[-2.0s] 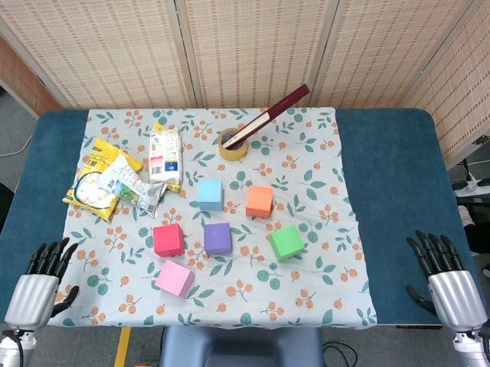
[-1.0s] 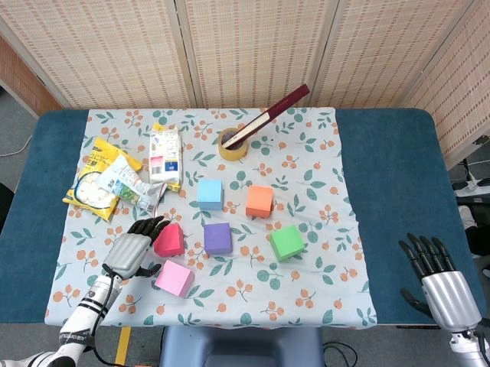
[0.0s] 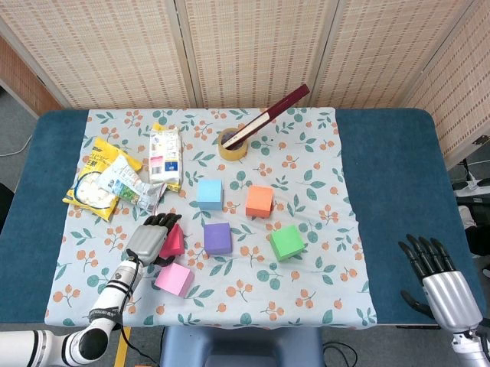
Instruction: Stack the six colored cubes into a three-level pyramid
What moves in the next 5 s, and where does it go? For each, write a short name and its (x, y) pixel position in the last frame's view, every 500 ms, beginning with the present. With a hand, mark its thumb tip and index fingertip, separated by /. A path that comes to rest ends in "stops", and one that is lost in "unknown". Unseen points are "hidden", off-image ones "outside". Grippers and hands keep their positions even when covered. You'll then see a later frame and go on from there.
red cube: (168, 240) (168, 239) (178, 239) (186, 239) stops
left robot hand: (173, 258)/(180, 216) (170, 254)/(177, 211) (178, 253)/(187, 210) (186, 252)/(196, 210) (189, 252)/(200, 210) (191, 253)/(201, 211) (192, 253)/(204, 213) (191, 255)/(204, 214) (141, 268)/(150, 224) (94, 280)/(94, 237) (83, 282)/(80, 239)
right robot hand: (403, 292)/(400, 243) (402, 292)/(399, 243) (401, 291)/(398, 243) (402, 291)/(399, 242) (403, 291)/(400, 241) (404, 290)/(401, 240) (404, 290)/(402, 240) (404, 290)/(401, 240) (381, 285)/(371, 238) (321, 258)/(306, 223) (289, 253)/(274, 218)

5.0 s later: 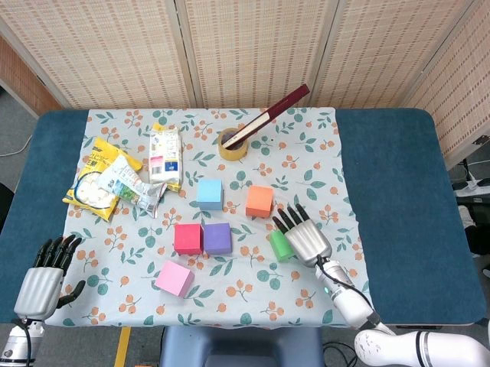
green cube: (286, 243) (286, 242) (273, 238) (252, 237) (249, 234) (244, 236) stops
right robot hand: (289, 253)/(274, 218) (292, 255)/(283, 222) (285, 252)/(276, 215) (258, 251)/(250, 215) (254, 250)/(247, 212) (247, 251)/(240, 215) (244, 251)/(237, 212) (244, 251)/(237, 206) (238, 260)/(225, 220) (221, 275)/(199, 244) (200, 285)/(177, 256)

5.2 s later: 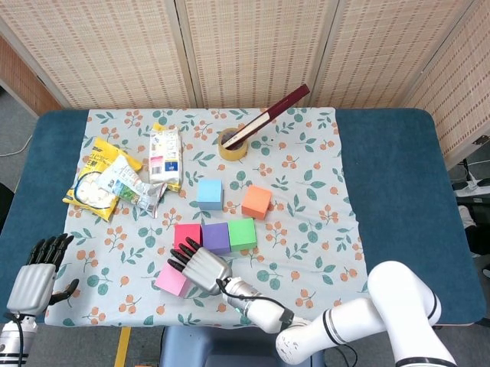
pink cube: (175, 279) (175, 279) (175, 279) (173, 269) (184, 239) (204, 222) (205, 224) (200, 228) (199, 228) (201, 231) (200, 232)
right robot hand: (192, 289)/(168, 261) (184, 291)/(159, 266) (181, 293)/(154, 270) (182, 282)/(157, 258) (194, 253)/(173, 221) (213, 237)/(195, 200) (213, 240)/(197, 203) (207, 244)/(193, 208) (207, 244)/(192, 208) (208, 246)/(194, 211) (207, 248)/(194, 213)

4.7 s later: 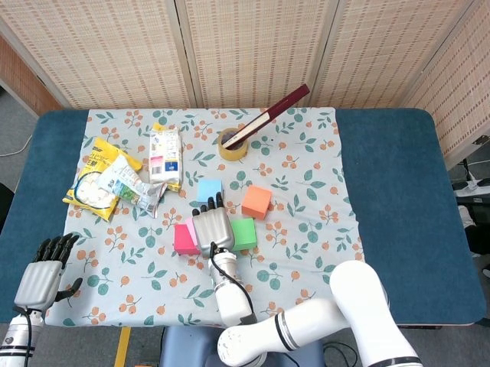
right robot hand: (208, 246)/(194, 211) (207, 248)/(193, 214) (205, 249)/(188, 205) (205, 251)/(189, 208) (202, 251)/(180, 210) (199, 250)/(176, 209) (196, 249)/(173, 209) stops

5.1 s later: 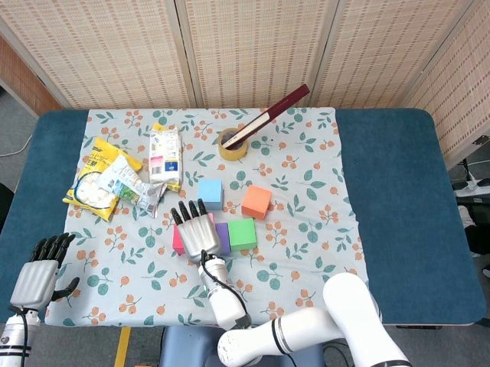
orange cube: (256, 203) (256, 203) (256, 203) (256, 203) (256, 203) (256, 203) (257, 203) (257, 204) (250, 205) (251, 206) (250, 225)
left robot hand: (77, 278)/(74, 236) (77, 278)/(73, 236) (78, 279)/(75, 236) (81, 280)/(78, 237) (82, 280)/(79, 238) (80, 279)/(78, 237) (80, 278)/(77, 237) (80, 279)/(78, 237) (84, 281)/(83, 239) stops
right robot hand: (193, 250)/(172, 209) (191, 252)/(170, 209) (211, 242)/(187, 201) (250, 221)/(226, 180) (262, 215)/(243, 183) (261, 218)/(237, 196) (263, 219)/(240, 194) (264, 219)/(243, 197) (259, 219)/(239, 194) (260, 220)/(238, 197) (258, 240)/(235, 222)

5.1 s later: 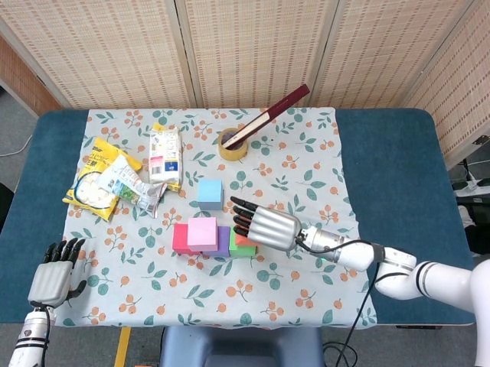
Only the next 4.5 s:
orange cube: (250, 230) (239, 238) (236, 234) (234, 232) stops
right robot hand: (257, 245)/(234, 229) (248, 252)/(224, 239) (246, 249)/(221, 235) (244, 247)/(220, 233) (243, 248)/(215, 232) (242, 249)/(207, 229) (250, 241)/(214, 214) (260, 232)/(247, 197) (237, 213)/(238, 193) (229, 219)/(230, 201)

